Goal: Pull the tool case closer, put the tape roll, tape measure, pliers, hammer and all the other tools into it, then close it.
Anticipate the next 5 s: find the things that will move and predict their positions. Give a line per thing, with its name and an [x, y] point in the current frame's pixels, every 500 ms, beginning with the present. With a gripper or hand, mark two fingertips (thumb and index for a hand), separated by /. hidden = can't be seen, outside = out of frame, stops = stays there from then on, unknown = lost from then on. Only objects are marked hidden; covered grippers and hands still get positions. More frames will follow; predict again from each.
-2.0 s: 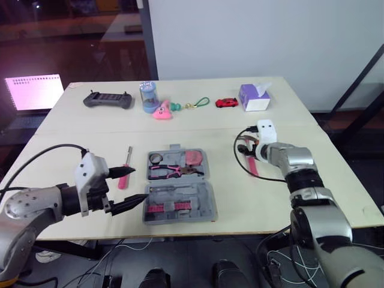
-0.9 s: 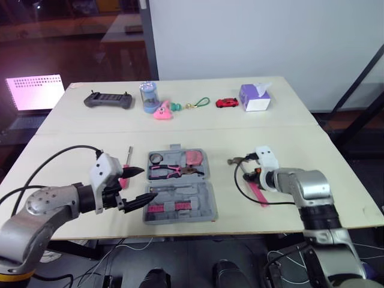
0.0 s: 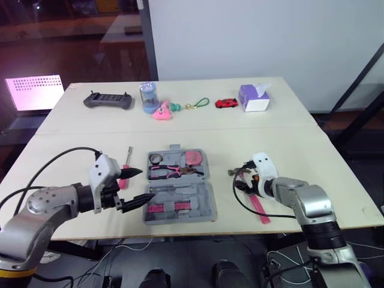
pink-handled hammer: [251, 194] [250, 193] [243, 184] [239, 181] [238, 181] [238, 181] [242, 184] [250, 192] [251, 204] [240, 193] [236, 175]
right gripper: [244, 179]/[235, 184] [242, 179]/[237, 184] [239, 169]/[231, 171] [232, 161]/[225, 164] [239, 145]/[236, 154] [237, 150]/[242, 162] [240, 168]/[244, 170] [252, 176]/[256, 178] [256, 193]/[259, 196] [247, 195]/[246, 200] [242, 179]/[238, 183]

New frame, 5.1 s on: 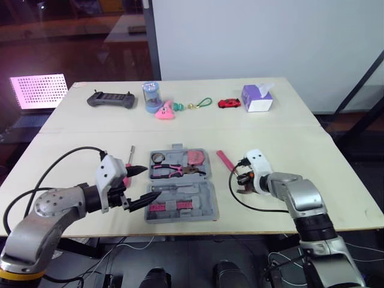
pink-handled hammer: [235, 172] [235, 172] [236, 170] [229, 170] [197, 175] [188, 186] [180, 195] stops
left gripper: [148, 168]/[162, 191] [149, 168]/[163, 192] [147, 170]/[160, 194] [141, 174]/[154, 198] [119, 188]/[136, 208] [116, 192]/[133, 211] [114, 195]/[132, 213] [117, 193]/[134, 212] stops
right gripper: [242, 176]/[238, 180] [248, 173]/[241, 176] [245, 173]/[240, 176] [237, 172]/[233, 176] [210, 171]/[208, 176] [198, 182]/[197, 187] [187, 190]/[186, 196] [183, 192]/[183, 197] [180, 192]/[180, 197] [178, 191]/[178, 197] [180, 179]/[179, 185]

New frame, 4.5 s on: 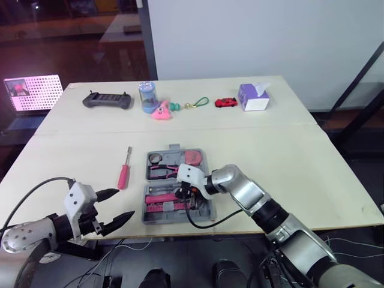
pink-handled screwdriver: [128, 168] [128, 168] [128, 168] [128, 168] [128, 168] [128, 168] [129, 168] [122, 164] [135, 171] [165, 187] [175, 202]
left gripper: [119, 190]/[135, 211] [119, 192]/[134, 212] [98, 197]/[117, 212] [49, 208]/[74, 214] [83, 188]/[99, 194] [118, 169]/[123, 175] [133, 162]/[135, 169] [125, 163]/[126, 174] [136, 168]/[137, 180] [163, 181]/[163, 191] [175, 196]/[175, 207]
right gripper: [178, 191]/[178, 197] [180, 179]/[179, 185] [207, 170]/[202, 178] [271, 168]/[256, 180] [249, 164]/[238, 182] [227, 159]/[221, 183] [223, 156]/[217, 179] [224, 153]/[216, 175] [233, 166]/[227, 190] [248, 188]/[244, 216] [248, 194]/[245, 223]

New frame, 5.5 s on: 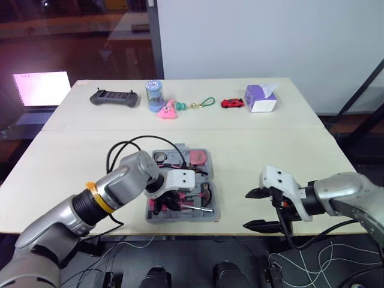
pink-handled hammer: [180, 197] [180, 197] [180, 197] [180, 197] [180, 197] [180, 197] [180, 197] [180, 197] [180, 197] [178, 202] [178, 206]
pink-handled screwdriver: [179, 206] [180, 209] [179, 214] [179, 214] [179, 214] [179, 214] [179, 214] [177, 214] [177, 215] [176, 220] [176, 225]
grey tool case: [182, 186] [182, 186] [182, 186] [182, 186] [182, 186] [182, 186] [182, 186] [180, 186] [180, 187] [179, 191] [179, 195]
left gripper: [179, 201]/[179, 211] [179, 205]/[180, 214] [181, 202]/[182, 221] [175, 200]/[179, 213] [178, 200]/[179, 204] [181, 194]/[181, 198] [148, 182]/[148, 185] [148, 180]/[148, 183] [152, 181]/[152, 183] [151, 185]/[151, 187] [142, 190]/[142, 192]
right gripper: [245, 197]/[242, 226] [244, 196]/[241, 224] [243, 196]/[240, 224] [238, 196]/[236, 225] [235, 189]/[233, 217] [233, 180]/[229, 205] [231, 175]/[230, 182] [218, 179]/[218, 182] [209, 180]/[209, 182] [204, 183]/[204, 185] [214, 181]/[214, 184]
human hand: outside outside outside outside outside [6, 170]/[17, 167] [8, 155]/[24, 149] outside outside outside outside

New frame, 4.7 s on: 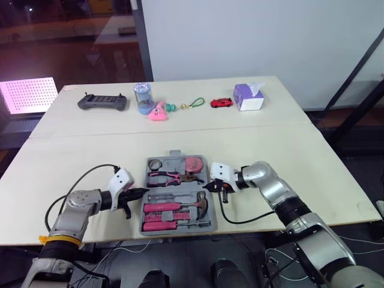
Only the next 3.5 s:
grey tool case: [178, 195] [179, 195] [181, 195] [181, 195] [179, 195] [175, 192] [175, 196] [179, 210]
left gripper: [149, 189]/[149, 191] [138, 190]/[138, 192] [148, 201]/[149, 204] [174, 216]/[175, 219] [173, 216]/[173, 219] [169, 216]/[169, 219] [108, 198]/[109, 200] [95, 192]/[95, 194]
right gripper: [203, 186]/[203, 188] [221, 179]/[221, 181] [228, 171]/[223, 176] [216, 167]/[207, 172] [203, 166]/[197, 167] [193, 158]/[190, 153] [199, 162]/[197, 158] [223, 170]/[223, 181]

